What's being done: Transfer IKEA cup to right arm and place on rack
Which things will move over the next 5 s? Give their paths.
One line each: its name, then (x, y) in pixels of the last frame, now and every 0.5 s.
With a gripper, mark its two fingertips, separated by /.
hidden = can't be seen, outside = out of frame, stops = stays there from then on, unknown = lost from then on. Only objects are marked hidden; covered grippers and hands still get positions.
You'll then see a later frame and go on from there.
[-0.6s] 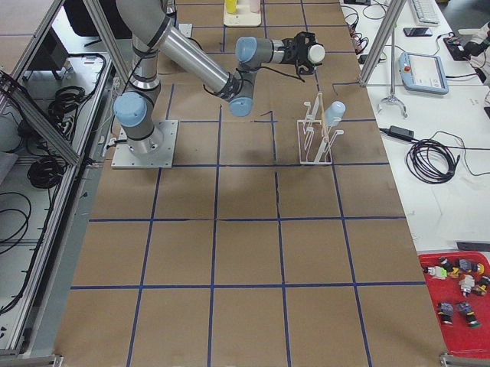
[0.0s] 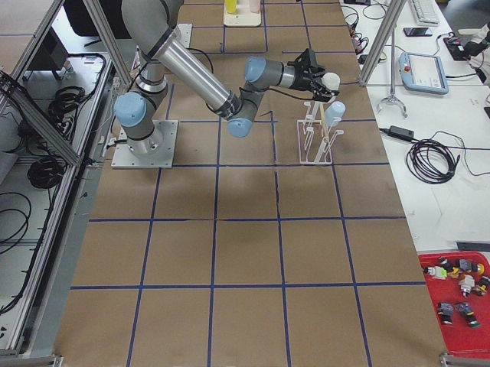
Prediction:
white IKEA cup: (328, 82) (336, 94) (344, 106) (349, 118) (345, 125) (340, 132) (335, 138) stops
robot's left gripper: outside/(301, 2) outside/(279, 4) outside outside outside outside stops
robot's right gripper: (337, 79)/(340, 92) (355, 98)/(358, 111) (361, 109)/(364, 122) (358, 116)/(360, 129) (353, 121)/(355, 133) (352, 123)/(354, 136) (351, 119)/(353, 137) (354, 110)/(356, 128) (348, 96)/(350, 115) (322, 82)/(322, 102) (290, 64)/(290, 83)

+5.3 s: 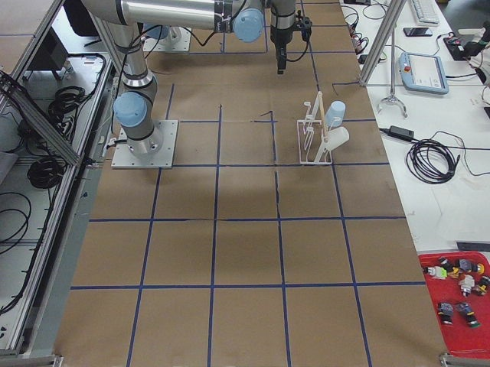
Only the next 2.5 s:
robot's right gripper: (279, 57)/(280, 73) (271, 49)/(274, 63) (267, 45)/(269, 60) (261, 43)/(262, 58) stops

